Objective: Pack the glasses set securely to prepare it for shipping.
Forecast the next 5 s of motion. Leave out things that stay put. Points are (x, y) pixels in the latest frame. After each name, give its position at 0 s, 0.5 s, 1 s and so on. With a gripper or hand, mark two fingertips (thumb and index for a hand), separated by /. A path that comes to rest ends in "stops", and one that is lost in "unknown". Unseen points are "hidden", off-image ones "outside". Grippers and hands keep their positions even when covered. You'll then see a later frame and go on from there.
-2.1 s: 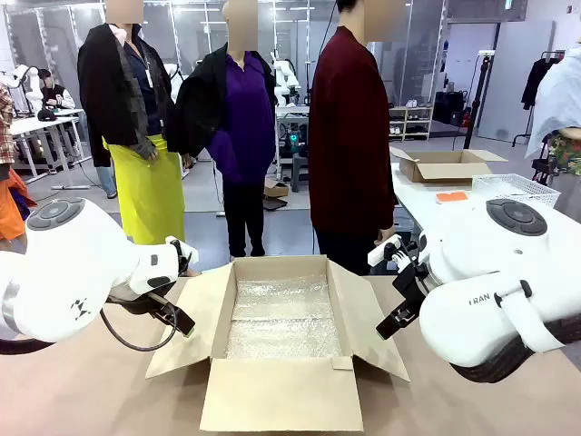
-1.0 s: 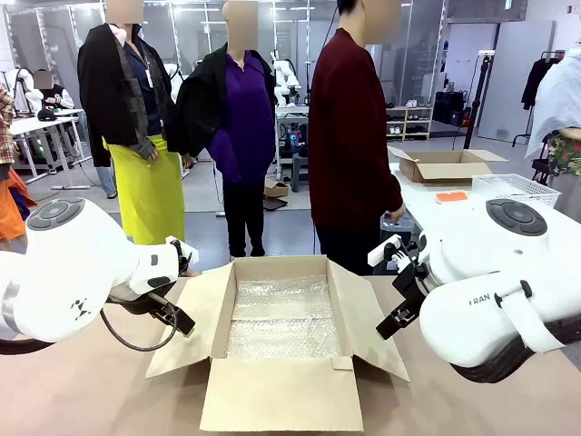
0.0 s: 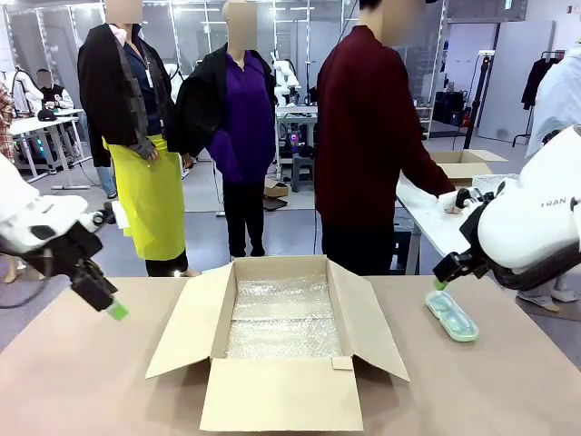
green glasses case: (452, 316) (452, 316) (452, 316) (452, 316) (452, 316) (452, 316) (452, 316) (453, 316) (456, 316) (456, 308) (438, 275)
pink glasses case: hidden hidden hidden hidden hidden hidden (428, 154) (417, 161) stops
hand on the right: (458, 205)/(455, 213) (449, 169)/(453, 178) outside outside outside outside (438, 147)/(445, 144) (430, 161)/(435, 165) (420, 160)/(420, 170) (418, 160)/(418, 170) (416, 162)/(414, 172)
robot's left gripper: (124, 316)/(115, 294) (99, 315)/(102, 291) (101, 316)/(112, 291) stops
robot's right gripper: (476, 276)/(439, 285) (487, 278)/(449, 284) (489, 290)/(452, 295) (480, 301)/(445, 305) (479, 299)/(444, 304) (468, 299)/(434, 303) (468, 307)/(435, 311) (468, 314)/(435, 318) (460, 319)/(440, 320) (462, 309)/(439, 312) (449, 273)/(429, 283)

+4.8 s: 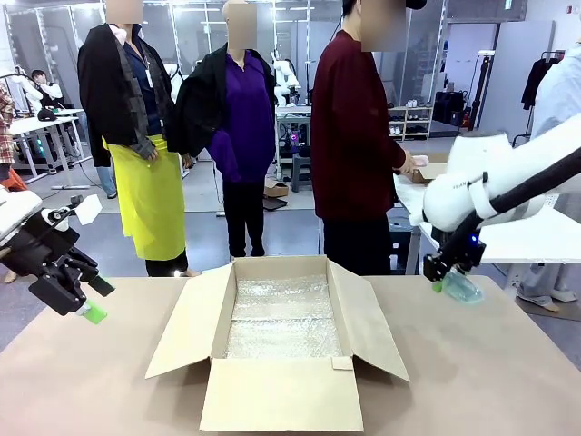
green glasses case: (455, 282) (413, 266) (360, 274) (354, 274) (344, 273) (294, 281) (286, 289) (286, 295) (287, 301) stops
pink glasses case: (413, 161) hidden hidden hidden hidden hidden hidden (401, 171) (434, 261) (445, 300) (446, 311)
hand on the right: (416, 162)/(414, 172) outside outside outside outside outside outside outside (438, 262)/(427, 287) (445, 279)/(431, 303) (426, 273)/(412, 290)
robot's right gripper: (461, 286)/(439, 293) (419, 266)/(406, 280) (363, 273)/(360, 291) (353, 274)/(351, 291) (340, 271)/(339, 289) (293, 278)/(293, 297) (283, 285)/(284, 301) (284, 286)/(285, 309) stops

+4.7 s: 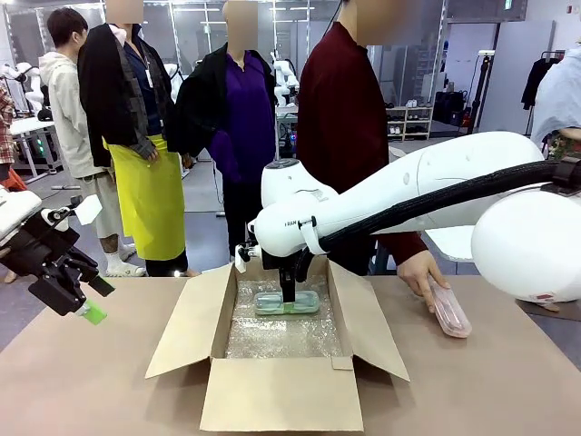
open brown cardboard box: hidden hidden hidden hidden hidden hidden (424, 152) (425, 144) (439, 164) (443, 180) (445, 184)
hand on the right: (448, 287)/(433, 311) (412, 263)/(399, 277) (375, 240)/(364, 243) outside outside outside (403, 199)/(394, 208) (437, 160)/(429, 177) (436, 182)/(431, 191) (437, 200)/(428, 210) (443, 237)/(427, 249)
hand on the left: outside outside outside outside outside outside outside outside (395, 135)/(400, 136) (415, 143)/(421, 148) (417, 146)/(423, 151)
robot's right gripper: (286, 283)/(287, 307) (286, 283)/(287, 307) (299, 270)/(299, 294) (328, 264)/(323, 291) (374, 251)/(350, 272) (371, 252)/(347, 273) (450, 263)/(419, 280) (523, 264)/(483, 274) (525, 268)/(485, 274) (522, 270)/(482, 276) (500, 270)/(462, 274)

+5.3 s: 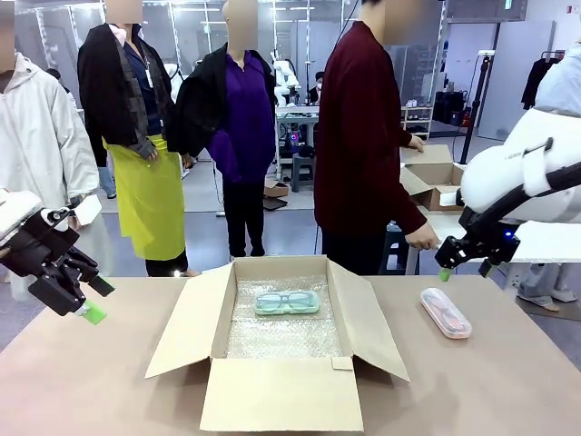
pink glasses case: (446, 313) (446, 313) (446, 313) (446, 313) (446, 313) (446, 313) (446, 307) (445, 291) (444, 276) (442, 261) (410, 248)
clear bubble wrap sheet: (452, 223) (449, 168) (462, 100) (450, 104) (442, 134) (440, 160) (441, 170) (442, 159) (444, 148) (451, 123) (447, 164)
hand on the right: (439, 243)/(433, 248) (473, 123)/(478, 133) (457, 54)/(466, 55) (458, 56)/(467, 55) (474, 124)/(480, 130) (494, 146)/(501, 162) (501, 144)/(509, 164) (488, 128)/(497, 143) (475, 113)/(485, 122) (466, 94)/(478, 98) outside
hand on the left: (418, 147)/(424, 152) (424, 133)/(435, 132) (426, 152)/(440, 152) (425, 168)/(439, 168) outside outside outside outside outside (432, 105)/(442, 101) outside
robot's right gripper: (482, 276)/(445, 278) (469, 284)/(433, 285) (466, 295)/(431, 296) (465, 305)/(431, 307) (465, 312)/(430, 314) (461, 313)/(427, 314) (450, 313)/(429, 313) (443, 312)/(435, 311) (448, 280)/(425, 281) (445, 262)/(422, 264) (410, 241)/(392, 251)

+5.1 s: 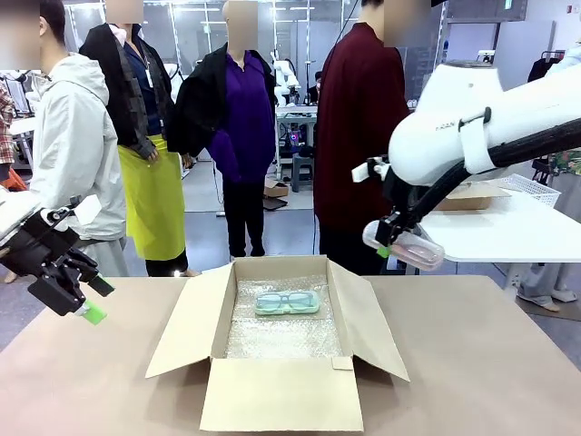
pink glasses case: (403, 245) (354, 261) (335, 267) (325, 271) (304, 285) (291, 303) (289, 322) (289, 332) stops
robot's right gripper: (398, 242)/(381, 254) (345, 259)/(336, 276) (324, 265)/(319, 284) (321, 265)/(317, 284) (289, 285)/(288, 305) (279, 303)/(279, 322) (280, 308)/(278, 335) (280, 305)/(277, 332) (282, 304)/(279, 331) (282, 304)/(278, 331) (284, 292)/(279, 318)

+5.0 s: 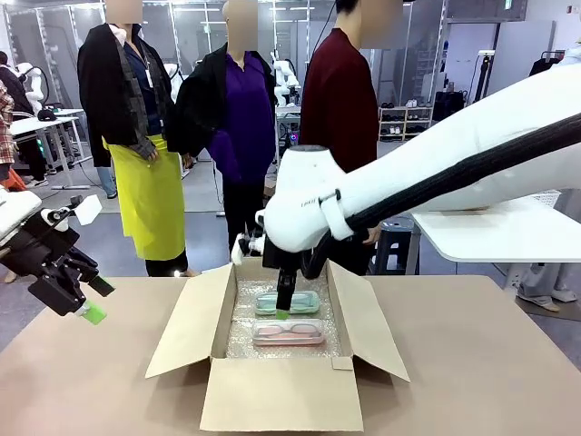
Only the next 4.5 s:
robot's left gripper: (102, 319)/(112, 293) (102, 319)/(112, 293) (113, 299)/(118, 295) (134, 279)/(134, 290) (131, 280)/(130, 295) (133, 281)/(132, 296) (135, 284)/(133, 300) (151, 304)/(148, 324) (164, 308)/(162, 333) (175, 306)/(174, 335)
robot's right gripper: (284, 292)/(279, 318) (315, 261)/(302, 284) (367, 248)/(350, 272) (425, 238)/(407, 262) (466, 229)/(445, 251) stops

